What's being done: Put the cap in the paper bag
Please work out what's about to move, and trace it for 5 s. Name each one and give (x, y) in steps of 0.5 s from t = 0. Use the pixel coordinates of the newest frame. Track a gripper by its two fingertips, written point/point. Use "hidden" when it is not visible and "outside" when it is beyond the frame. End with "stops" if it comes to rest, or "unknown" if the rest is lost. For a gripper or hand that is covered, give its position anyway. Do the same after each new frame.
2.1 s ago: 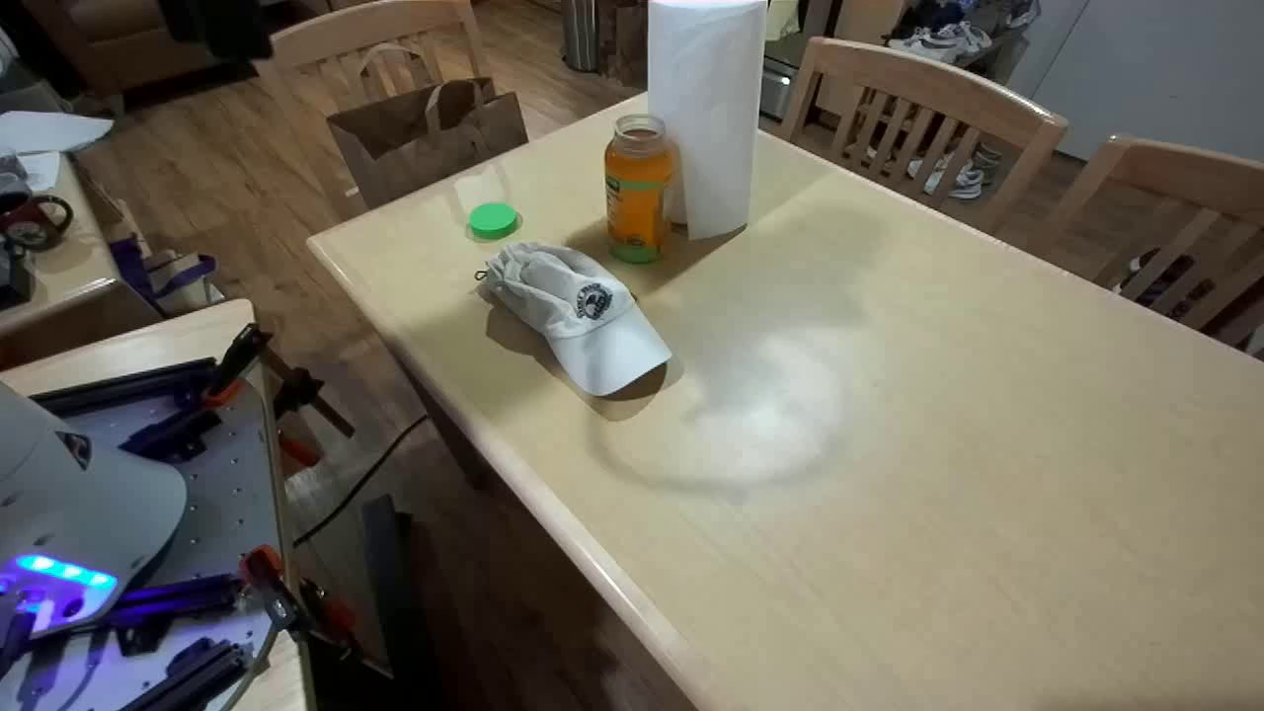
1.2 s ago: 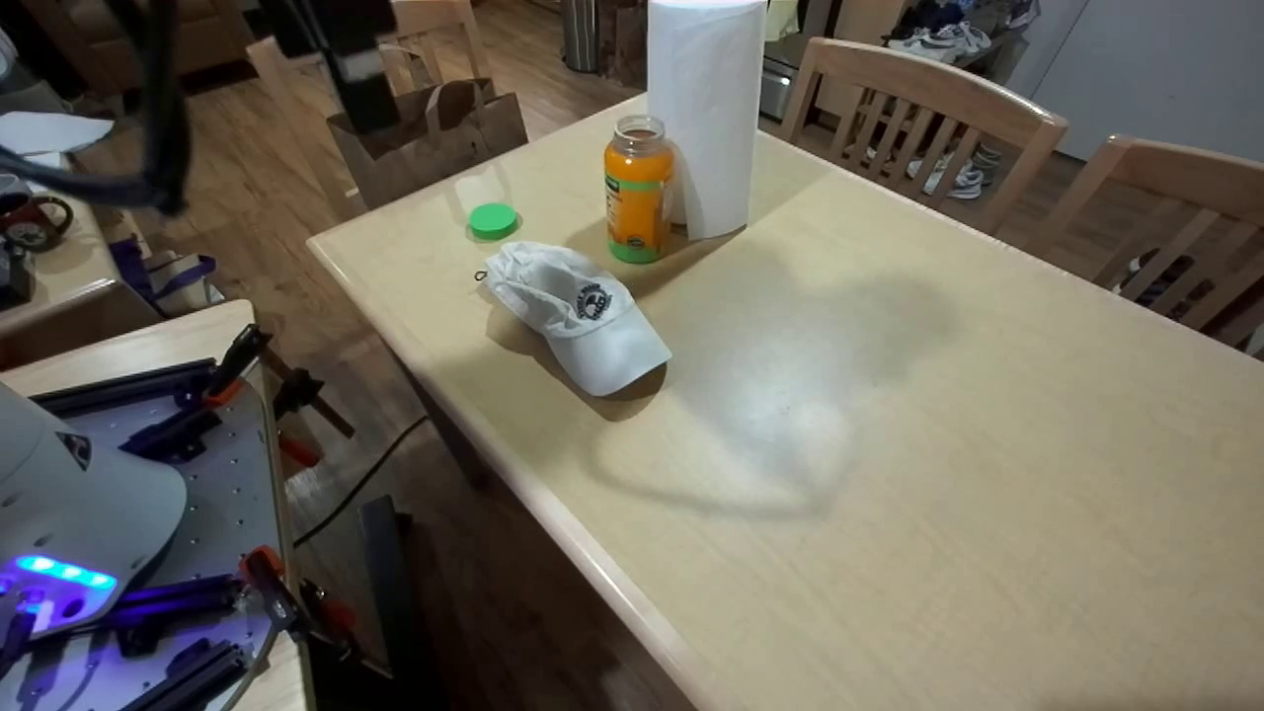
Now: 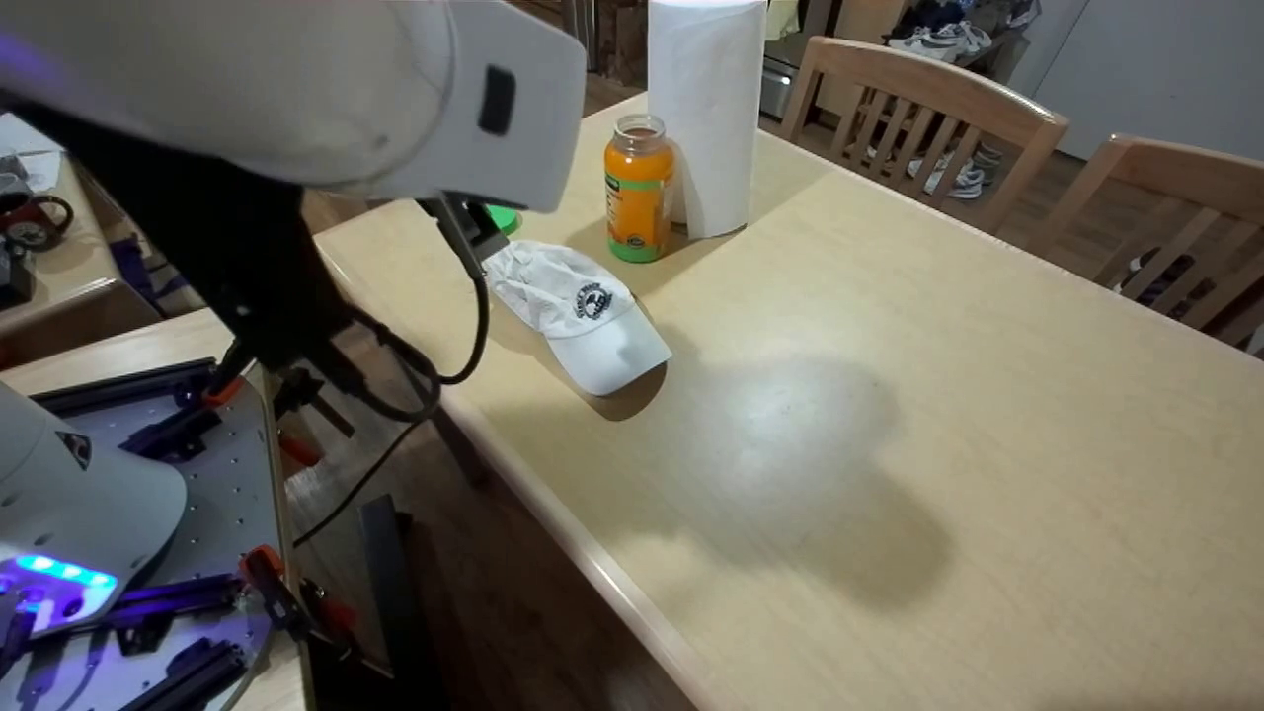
gripper: (469, 221)/(395, 110) (448, 237)/(383, 129) (516, 277)/(465, 175) (567, 346)/(529, 258) (597, 390)/(553, 308) (599, 372)/(551, 294) (605, 379)/(557, 303) (597, 388)/(554, 308) (600, 382)/(556, 301) (598, 334)/(555, 265) (617, 356)/(578, 290)

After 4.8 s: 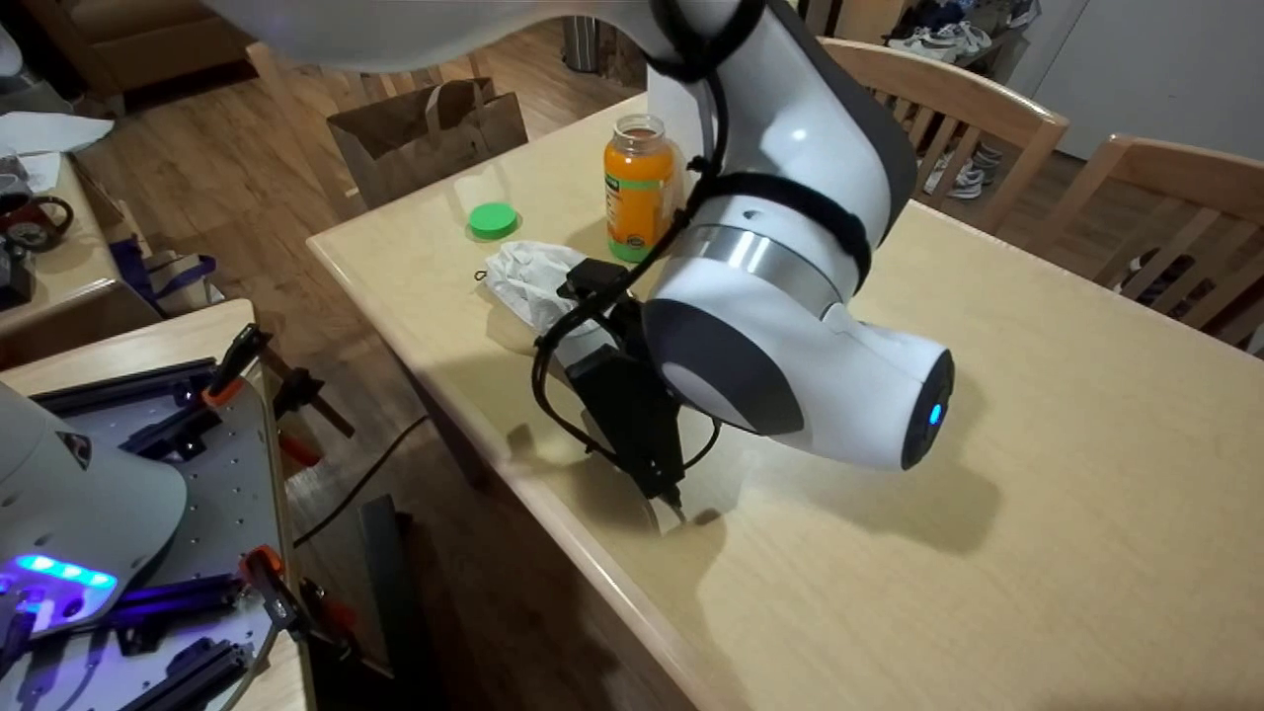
white baseball cap: (573, 316) (573, 316) (573, 316) (573, 316) (568, 312) (554, 295) (538, 260) (523, 226) (463, 145) (384, 97) (318, 57)
gripper: (601, 359)/(565, 294) (636, 332)/(592, 264) (642, 386)/(607, 316) (643, 414)/(619, 344) (654, 370)/(635, 319) (652, 333)/(644, 314) (646, 320)/(645, 317) (623, 263)/(622, 261) (553, 124)/(552, 122) (460, 14)/(458, 11) (423, 12)/(421, 10)

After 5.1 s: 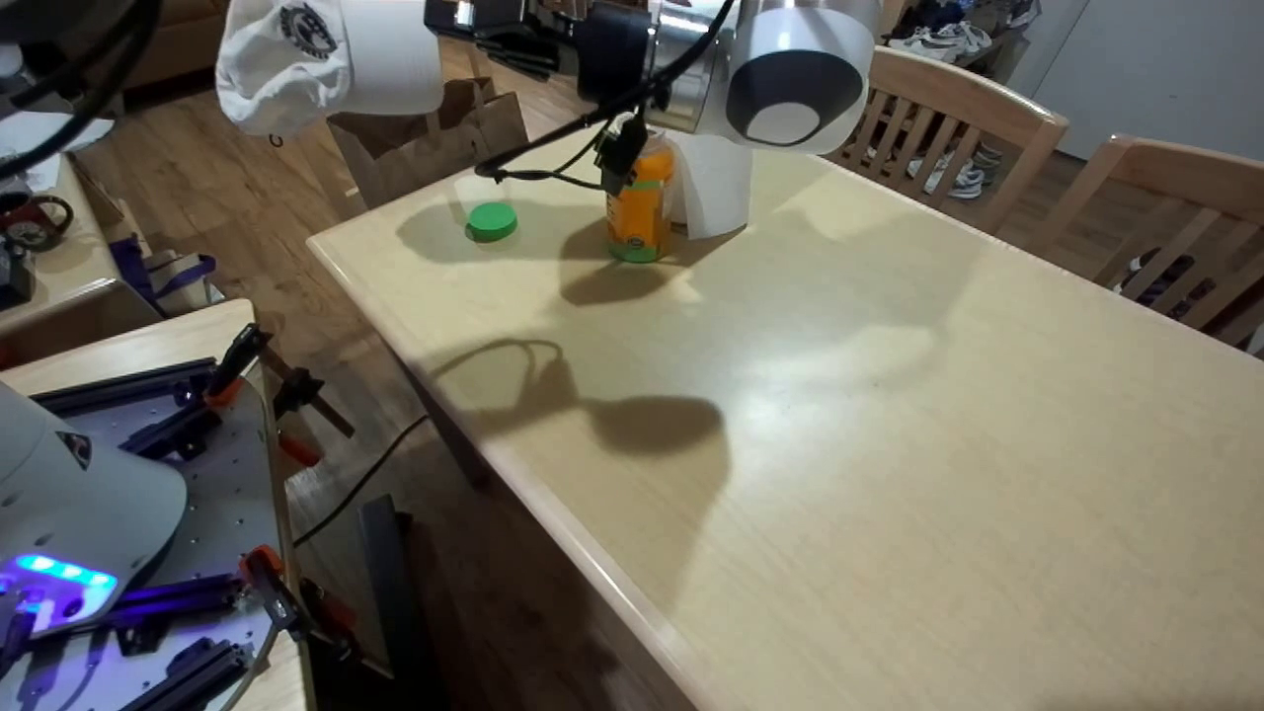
white baseball cap: (322, 59) (370, 58) (375, 32) (427, 43) (456, 43) (473, 20) (480, 7) (434, 7) stops
gripper: (429, 20)/(428, 18) outside outside outside outside outside outside outside outside outside outside

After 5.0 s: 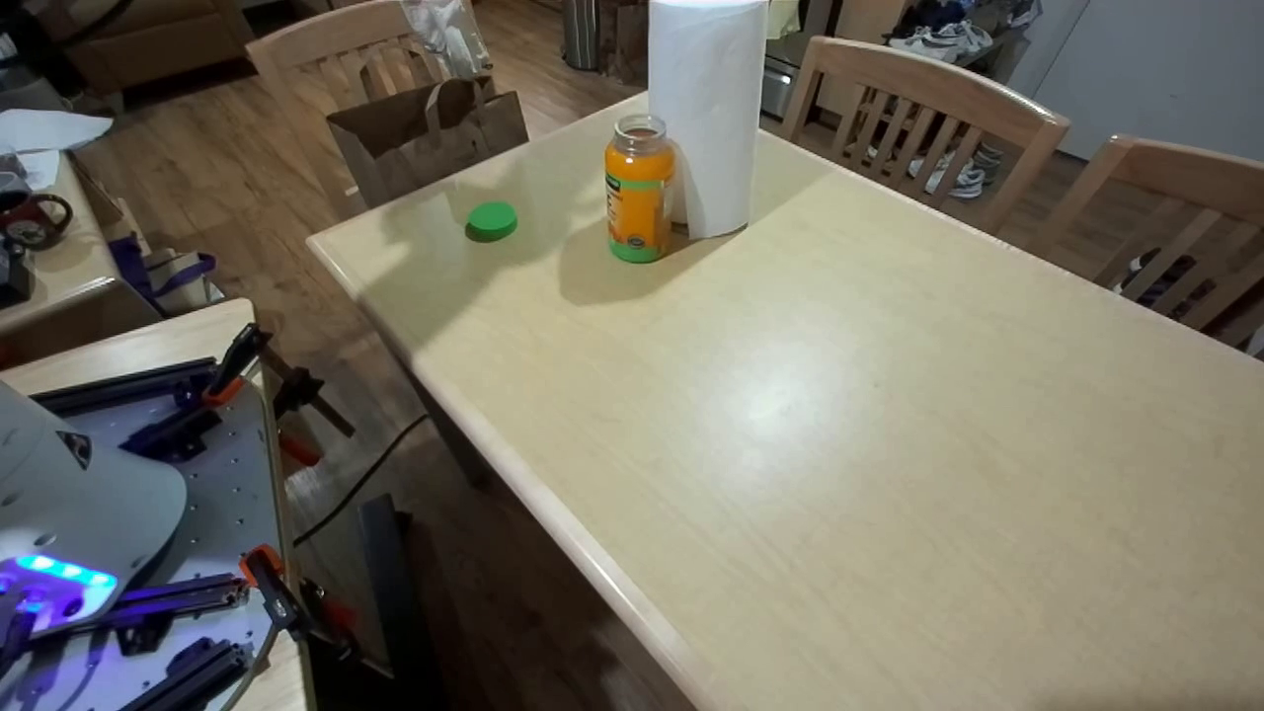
white baseball cap: (436, 0) (425, 0) (413, 0) (411, 0) (414, 0) (415, 0) (418, 12) (416, 18) (397, 17) (373, 17) (371, 13)

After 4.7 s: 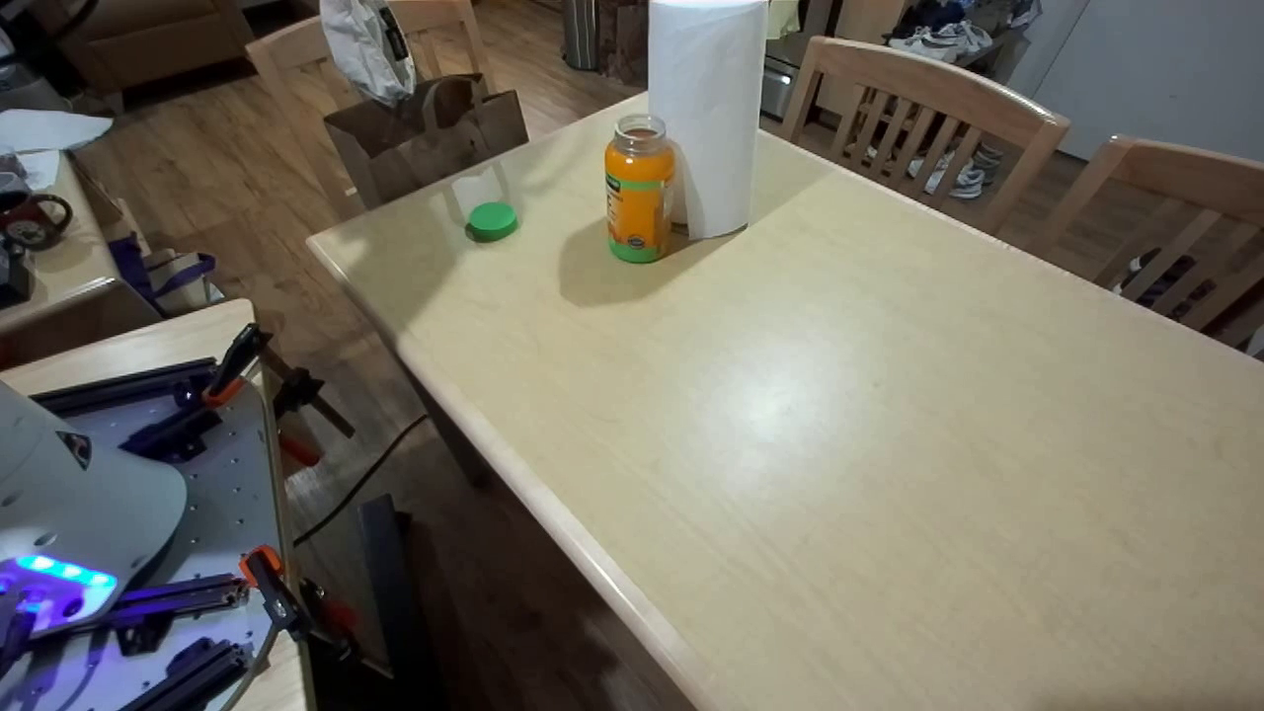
white baseball cap: (365, 18) (376, 9) (393, 2) hidden hidden (415, 0) (391, 0) (362, 0) (355, 0) (349, 1) (369, 58)

